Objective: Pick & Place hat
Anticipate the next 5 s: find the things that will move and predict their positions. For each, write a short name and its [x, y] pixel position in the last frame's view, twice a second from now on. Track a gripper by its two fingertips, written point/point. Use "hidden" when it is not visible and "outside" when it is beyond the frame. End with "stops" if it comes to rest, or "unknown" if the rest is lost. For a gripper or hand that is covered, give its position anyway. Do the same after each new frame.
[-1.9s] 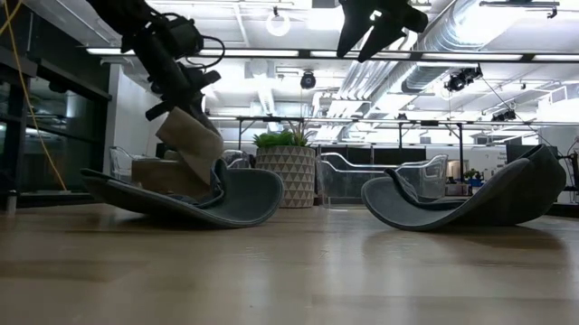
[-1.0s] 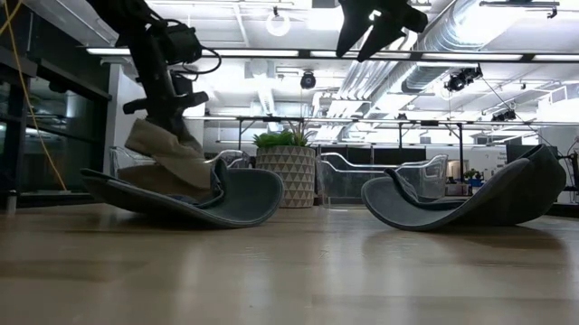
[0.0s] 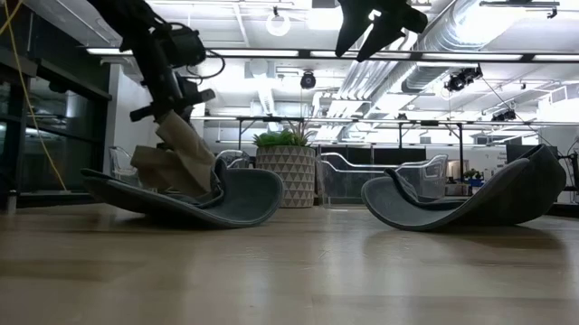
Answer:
robot's left gripper: [187, 143]/[187, 143] [171, 124]/[185, 123] [180, 96]/[180, 96] [186, 87]/[186, 87] [186, 114]/[186, 114] [167, 147]/[167, 147] [153, 161]/[153, 161] [178, 128]/[178, 128] [185, 133]/[185, 133] [171, 148]/[171, 148] [179, 138]/[179, 138]

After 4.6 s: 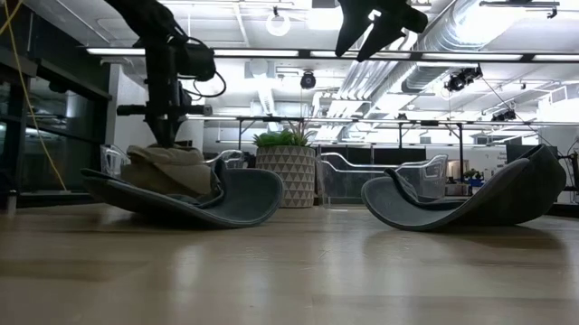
robot's left gripper: [168, 149]/[168, 149] [186, 134]/[186, 134] [177, 150]/[177, 150] [164, 164]/[164, 164] [169, 162]/[169, 162] [178, 143]/[178, 143] [193, 102]/[193, 102] [173, 77]/[173, 77] [134, 90]/[134, 90] [101, 106]/[101, 106] [93, 112]/[93, 112]
robot's right gripper: [339, 56]/[358, 62] [339, 56]/[358, 62] [339, 56]/[358, 62] [338, 56]/[358, 62] [338, 56]/[358, 62] [338, 56]/[358, 62] [338, 57]/[354, 68] [311, 61]/[322, 85] [297, 101]/[304, 122] [263, 151]/[273, 168] [247, 167]/[259, 187]

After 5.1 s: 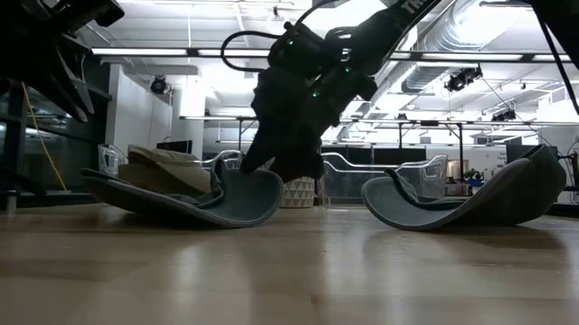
grey cap: [188, 195] [188, 195] [187, 196] [187, 187] [229, 147] [257, 91] [284, 42] [302, 45] [320, 48] [335, 51] [332, 52]
robot's left gripper: [93, 112]/[93, 112] [92, 112]/[92, 112] [92, 112]/[92, 112] [88, 112]/[88, 112] [89, 111]/[89, 111] [91, 109]/[91, 109] [92, 107]/[92, 107] [95, 103]/[95, 103] [97, 101]/[97, 101] [116, 89]/[116, 89] [208, 49]/[216, 34]
robot's right gripper: [244, 167]/[256, 187] [236, 177]/[248, 196] [239, 190]/[241, 193] [237, 184]/[237, 185] [265, 134]/[265, 134] [287, 81]/[287, 82] [312, 31]/[312, 31] [326, 20]/[326, 20] [346, 33]/[347, 32] [359, 38]/[359, 38] [358, 38]/[359, 37]

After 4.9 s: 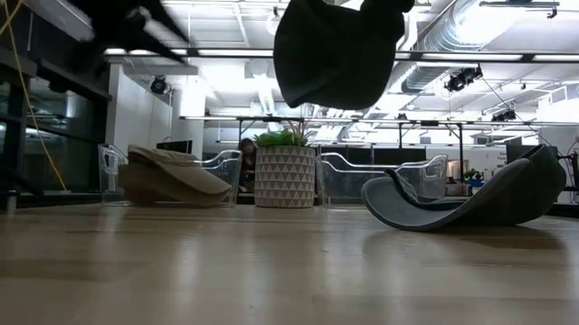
grey cap: [333, 51] [327, 52] [308, 42] [301, 38] [302, 37] [301, 37] [292, 41] [266, 44] [268, 34] [266, 16] [267, 9]
robot's left gripper: [190, 58]/[194, 51] [240, 49]/[247, 18] [246, 42]/[246, 18] [262, 38]/[259, 16] [279, 28]/[278, 23] [278, 25]/[278, 25] [278, 22]/[278, 22] [274, 19]/[274, 19] outside outside outside
robot's right gripper: [358, 38]/[359, 37] [354, 34]/[354, 33] [337, 20]/[337, 20] [330, 15]/[330, 15] [331, 15]/[331, 15] [331, 16]/[331, 14] [321, 15]/[324, 8] [312, 11]/[321, 10] [305, 19]/[317, 39] [308, 13]/[316, 37] [310, 17]/[314, 41]

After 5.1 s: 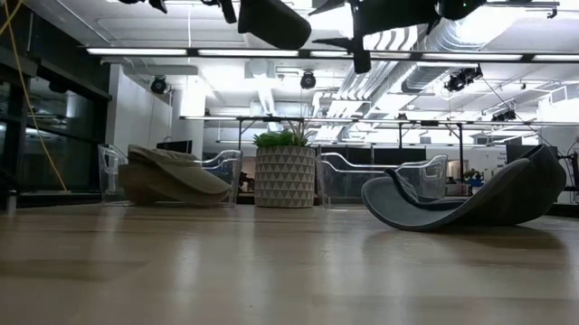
grey cap: [268, 8] [268, 8] [269, 8] [274, 8] [268, 10] [263, 11] [261, 14] [263, 19] [281, 37] [337, 66] [374, 108]
robot's left gripper: outside outside outside outside outside outside outside [233, 8]/outside [205, 9]/outside [181, 15]/outside [178, 20]/outside
robot's right gripper: [310, 13]/[312, 37] [305, 14]/[305, 38] [294, 5]/[291, 30] outside/[283, 13] [285, 1]/[285, 2] [284, 3]/[284, 3] [283, 7]/[283, 7] [283, 12]/[283, 12] [301, 31]/[301, 31] [353, 53]/[354, 54] [381, 92]/[381, 92]

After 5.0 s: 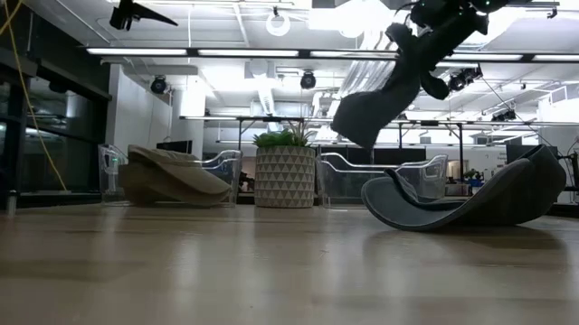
grey cap: [374, 108] [372, 142] [370, 160] [373, 168] [380, 168] [379, 167] [378, 168] [379, 172] [374, 177] stops
robot's right gripper: [381, 92]/[381, 92] [377, 118]/[377, 119] [371, 138]/[371, 139] [381, 155]/[382, 155] [383, 142]/[393, 148] [395, 121]/[400, 124] [397, 122]/[397, 122] [409, 131]/[409, 131] [408, 151]/[408, 151] [400, 144]/[401, 144] [378, 154]/[378, 154]

